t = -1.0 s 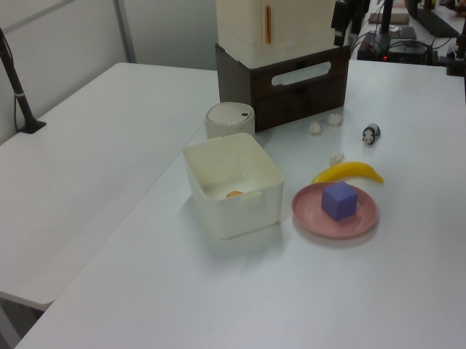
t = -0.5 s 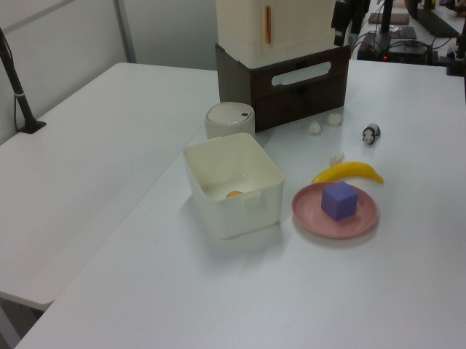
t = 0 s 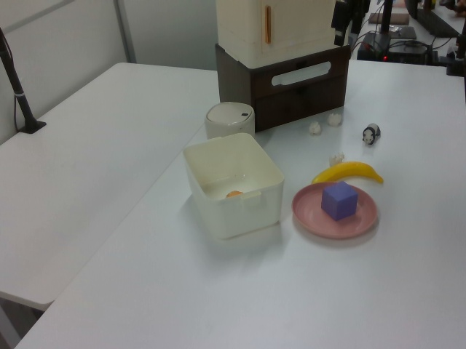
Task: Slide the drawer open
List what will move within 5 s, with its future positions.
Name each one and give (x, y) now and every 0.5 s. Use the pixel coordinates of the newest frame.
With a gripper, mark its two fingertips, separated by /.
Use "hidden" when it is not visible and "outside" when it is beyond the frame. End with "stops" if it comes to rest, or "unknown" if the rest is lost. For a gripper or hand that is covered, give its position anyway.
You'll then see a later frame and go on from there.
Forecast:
gripper: (354, 32)/(339, 43) (354, 32)/(339, 43) (355, 32)/(340, 43) (356, 29)/(340, 40) (358, 22)/(342, 33) (357, 23)/(344, 34) (352, 18)/(361, 32) (332, 44)/(346, 59) (309, 66)/(324, 84) (305, 68)/(317, 86) (307, 70)/(319, 89)

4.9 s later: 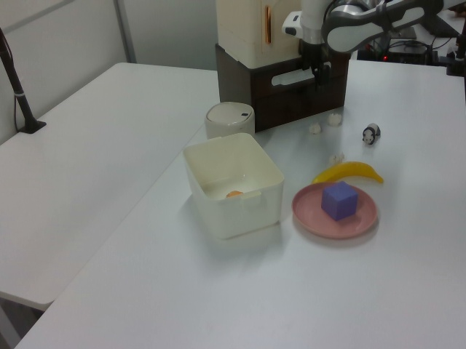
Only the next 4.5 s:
dark brown drawer with white handle: (301, 73) (301, 73) (303, 74) (306, 78) (309, 81) stops
gripper: (306, 69)/(318, 88) (307, 74)/(319, 92) (303, 79)/(314, 98) (306, 85)/(318, 103) (310, 90)/(323, 106) (315, 91)/(329, 106) (324, 66)/(332, 80) (344, 39)/(336, 52) (352, 28)/(340, 38) (352, 31)/(340, 42)

